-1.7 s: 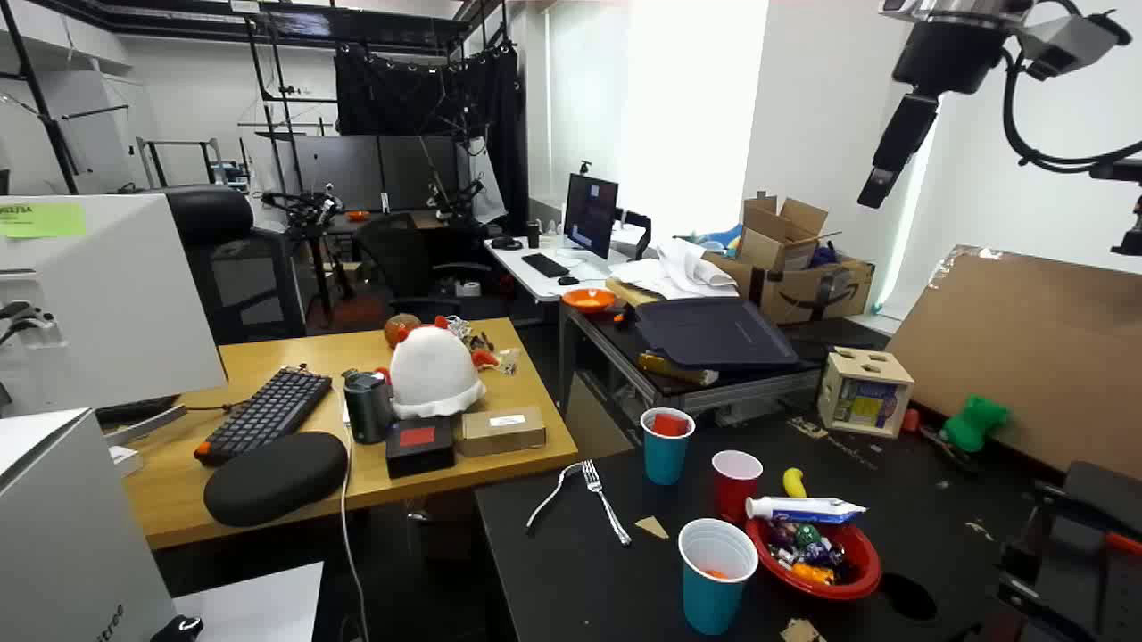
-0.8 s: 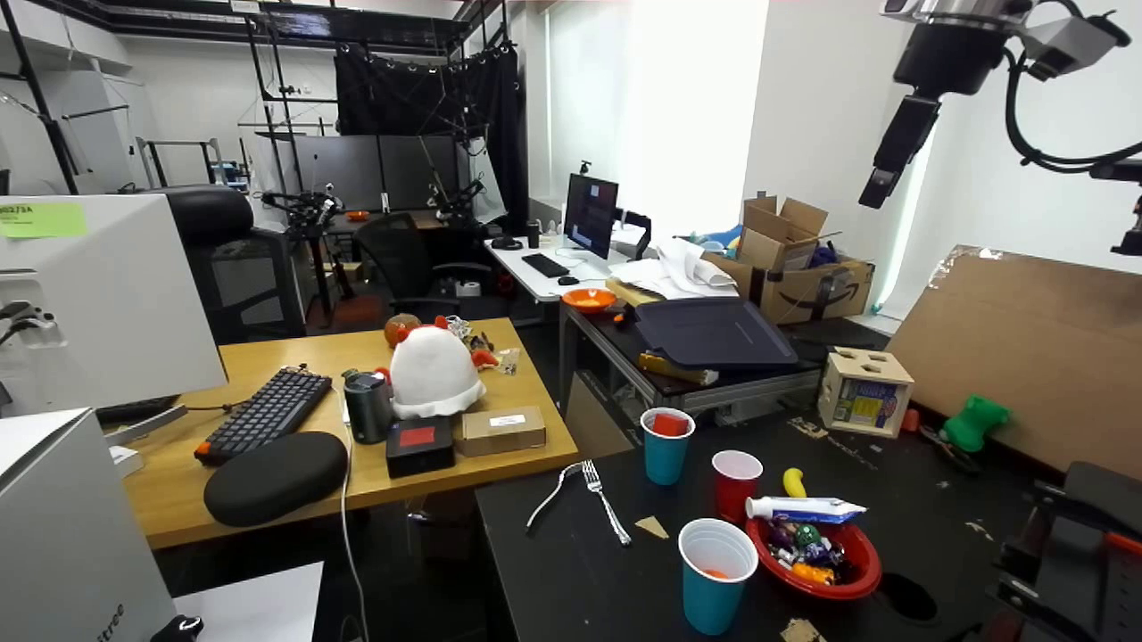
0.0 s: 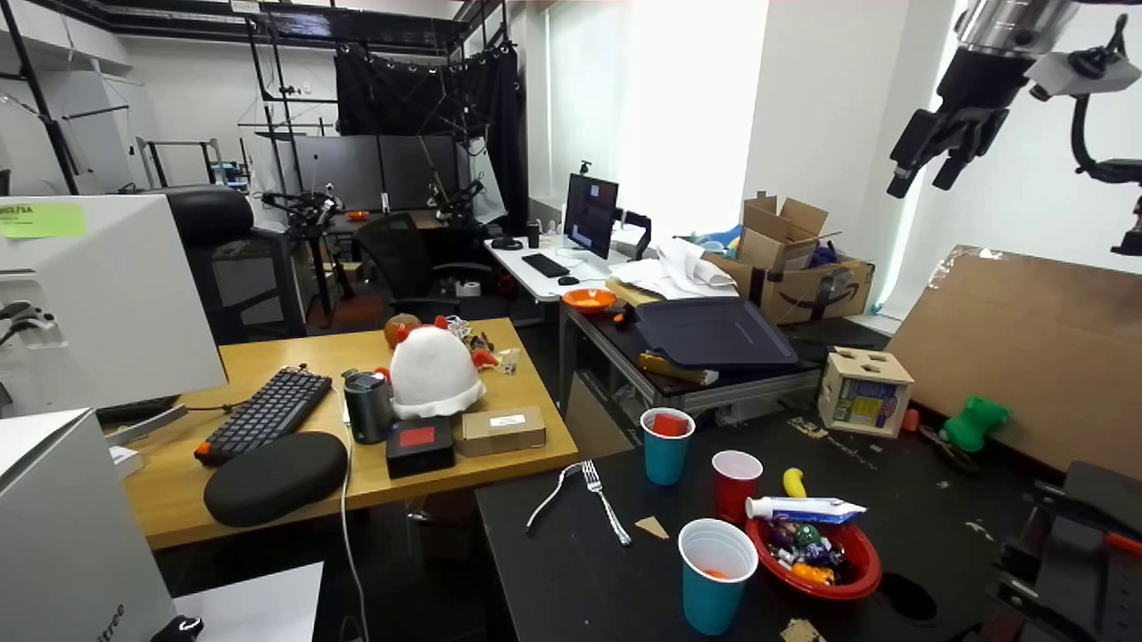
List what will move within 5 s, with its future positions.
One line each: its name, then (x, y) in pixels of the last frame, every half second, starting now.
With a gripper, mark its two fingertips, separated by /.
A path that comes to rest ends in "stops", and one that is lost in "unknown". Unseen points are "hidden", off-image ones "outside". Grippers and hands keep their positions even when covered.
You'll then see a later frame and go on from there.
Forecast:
gripper: (937, 187)/(896, 195) (979, 218)/(923, 227) (1012, 268)/(949, 277) (1029, 305)/(964, 314) (1047, 335)/(983, 347) (1049, 380)/(988, 390) (1097, 390)/(1037, 405) (1085, 379)/(1028, 394) (1065, 391)/(1011, 403) (1026, 376)/(978, 388) (1007, 395)/(960, 403)

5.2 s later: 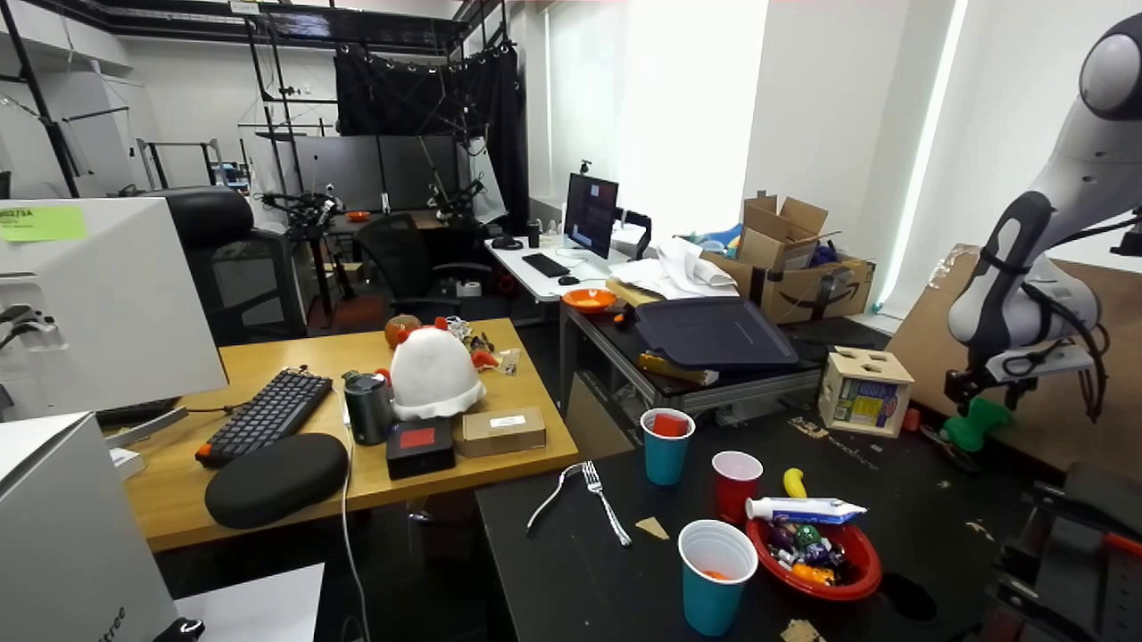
green plush toy: (973, 424) (971, 426) (982, 434) (1016, 445) (997, 397) (952, 357) (907, 340) (867, 337) (817, 361) (767, 385) (747, 416)
gripper: (1010, 405)/(965, 413) (998, 415)/(980, 418) (1006, 426)/(1001, 427) (1052, 436)/(1047, 438) (1036, 391)/(1031, 392) (985, 349)/(980, 351) (938, 332)/(934, 334) (898, 328)/(894, 330) (837, 342)/(834, 345) (792, 373)/(788, 376) (775, 404)/(772, 406)

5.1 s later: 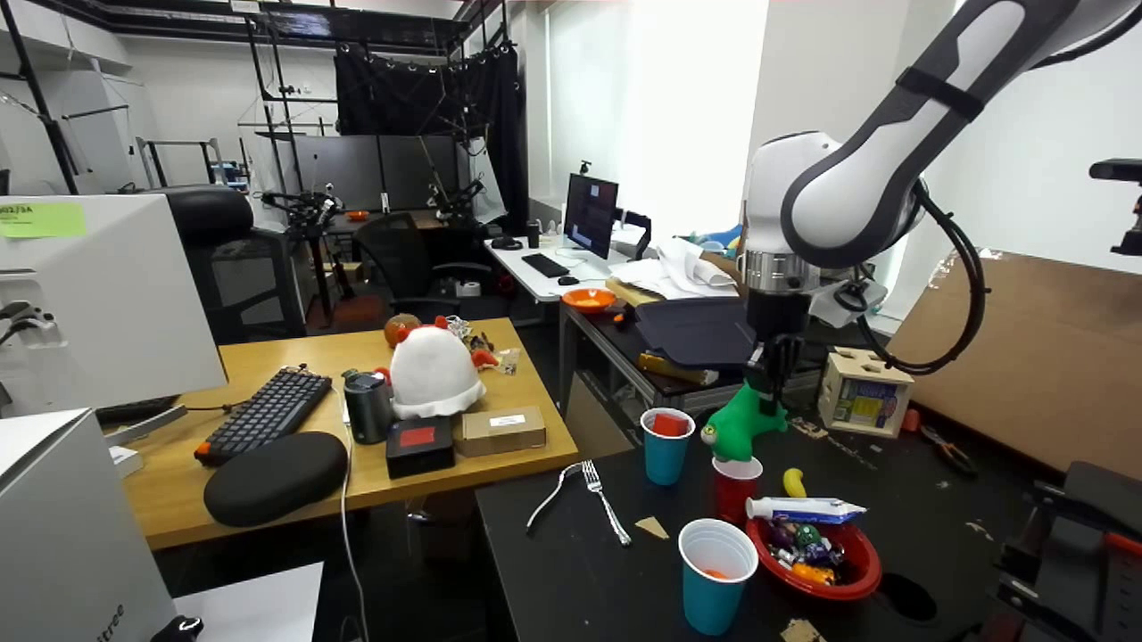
green plush toy: (742, 424) (741, 451) (736, 470) (731, 488) (730, 498) (730, 504) stops
gripper: (770, 410)/(767, 412) (768, 435)/(765, 437) (768, 451)/(765, 454) (759, 473)/(756, 476) (759, 479)/(756, 482) stops

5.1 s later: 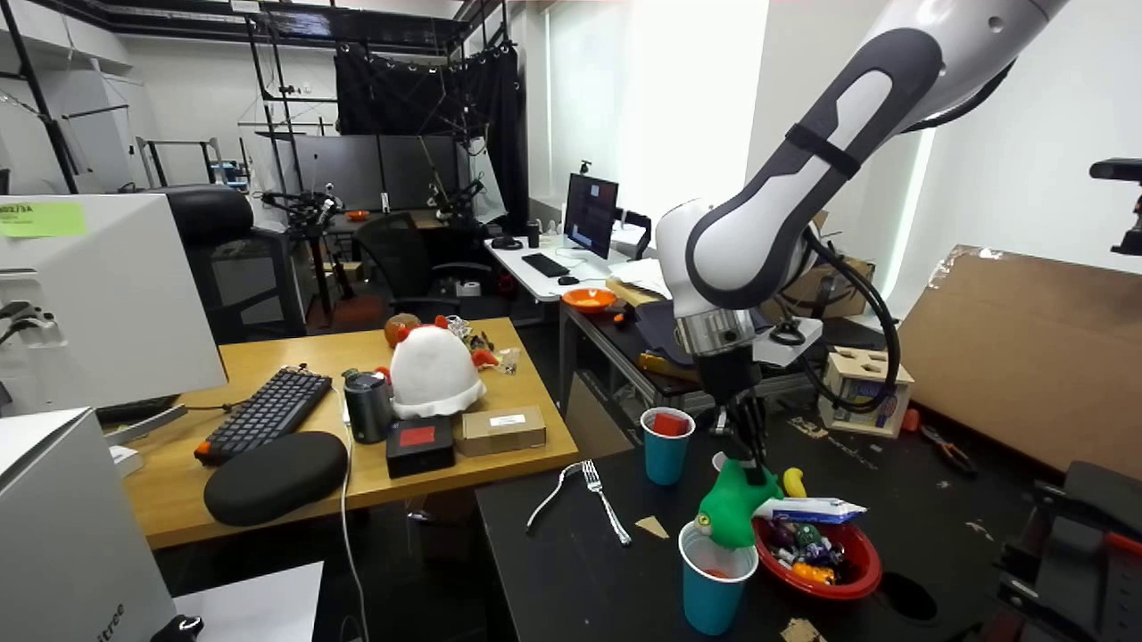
green plush toy: (737, 505) (734, 508) (719, 510) (715, 521) (721, 525) (728, 516) (728, 511) (725, 510) (721, 508) (715, 501) (708, 501)
gripper: (758, 480)/(756, 484) (754, 484)/(752, 487) (738, 483)/(736, 486) (732, 494)/(730, 497) (736, 499)/(735, 502) (745, 482)/(743, 486) (744, 481)/(742, 485) (737, 477)/(735, 481) (735, 478)/(733, 482) (728, 472)/(727, 477) (719, 470)/(717, 474)

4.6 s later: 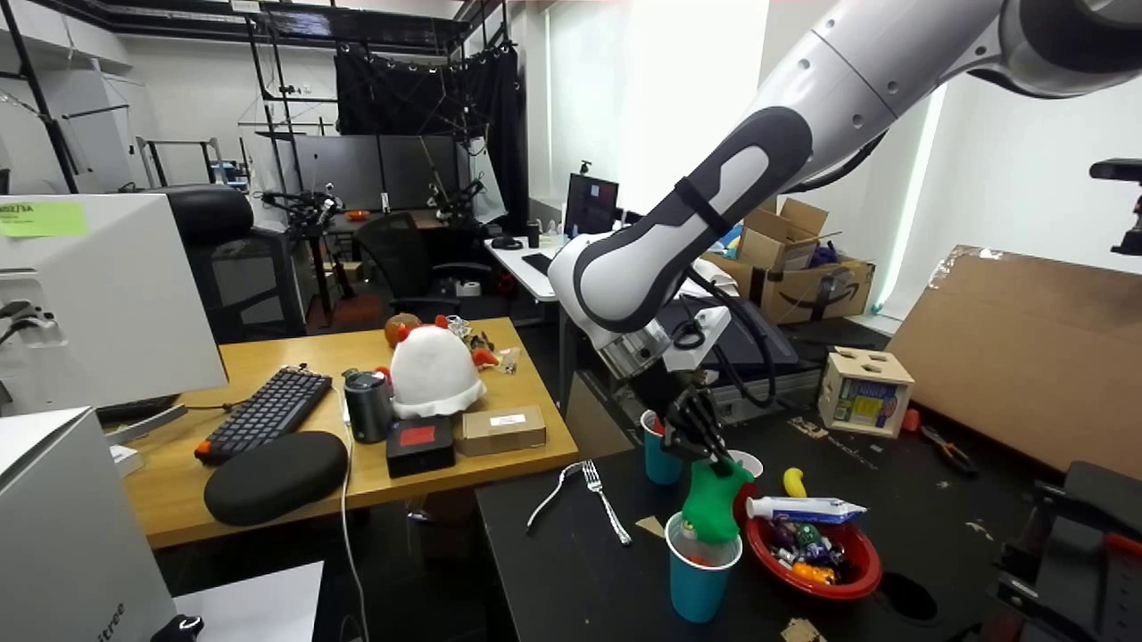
green plush toy: (714, 499) (708, 501) (721, 506) (720, 501) (710, 494) (713, 496) (716, 498) (713, 500) (708, 504) (703, 508) (687, 503)
gripper: (727, 471)/(725, 475) (719, 470)/(718, 474) (730, 474)/(729, 479) (728, 469)/(726, 474) (718, 463)/(717, 468) (722, 467)/(720, 473) (725, 469)/(723, 475) (721, 468)/(719, 474) (712, 473)/(711, 478) (710, 479)/(708, 484) (710, 470)/(702, 497)

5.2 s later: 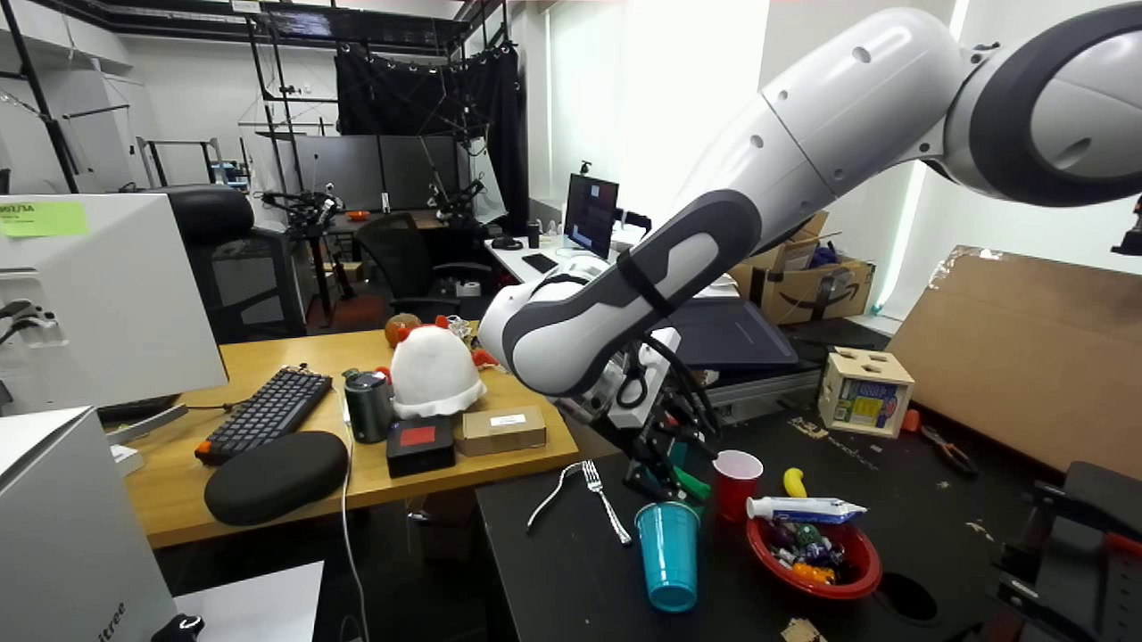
gripper: (710, 462)/(698, 503) (705, 454)/(687, 511) (686, 461)/(668, 515) (681, 471)/(660, 519) (683, 466)/(656, 504) (661, 470)/(632, 502) (652, 480)/(619, 506) (671, 493)/(638, 518) (670, 504)/(644, 521) (660, 512)/(653, 516) (656, 517)/(655, 518)

